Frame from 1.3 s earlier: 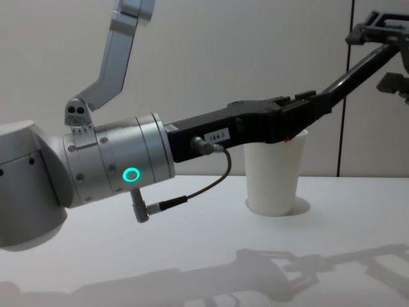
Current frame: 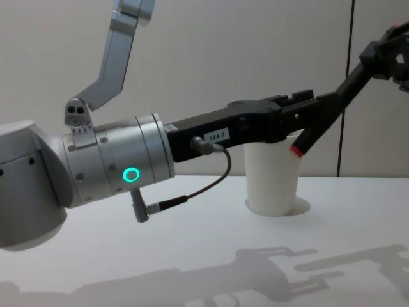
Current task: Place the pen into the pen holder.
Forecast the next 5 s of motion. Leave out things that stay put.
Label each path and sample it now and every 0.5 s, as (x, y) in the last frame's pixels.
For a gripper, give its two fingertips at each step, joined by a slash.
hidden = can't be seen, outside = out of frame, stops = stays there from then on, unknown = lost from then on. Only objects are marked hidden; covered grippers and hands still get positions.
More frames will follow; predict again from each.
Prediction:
black marker pen with red ends: (348, 88) (348, 88) (355, 79) (360, 66) (341, 57) (319, 52) (304, 52) (288, 78) hidden hidden hidden
left gripper: (335, 102)/(310, 98) (347, 104)/(300, 98) stops
right gripper: (379, 70)/(366, 54) (379, 70)/(366, 54) (384, 60)/(370, 45) (389, 44)/(376, 31) (372, 27)/(360, 16) (345, 17)/(335, 10) (318, 17)/(311, 13) (294, 52)/(289, 47) (274, 70)/(291, 67) (259, 75)/(302, 74) (277, 60)/(319, 61)

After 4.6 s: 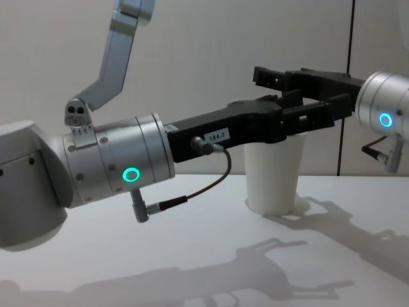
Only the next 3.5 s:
left gripper: (348, 105)/(299, 98) (348, 105)/(299, 98) (339, 111)/(290, 103) (316, 126)/(266, 115) (285, 140)/(234, 126) (246, 148)/(194, 131) (205, 149)/(151, 129) (185, 147)/(130, 125)
right gripper: (257, 75)/(304, 75) (282, 56)/(323, 57) (302, 54)/(344, 56) (314, 80)/(365, 80) (332, 112)/(388, 108) (348, 139)/(405, 134) (353, 147)/(408, 142) (353, 147)/(408, 142)

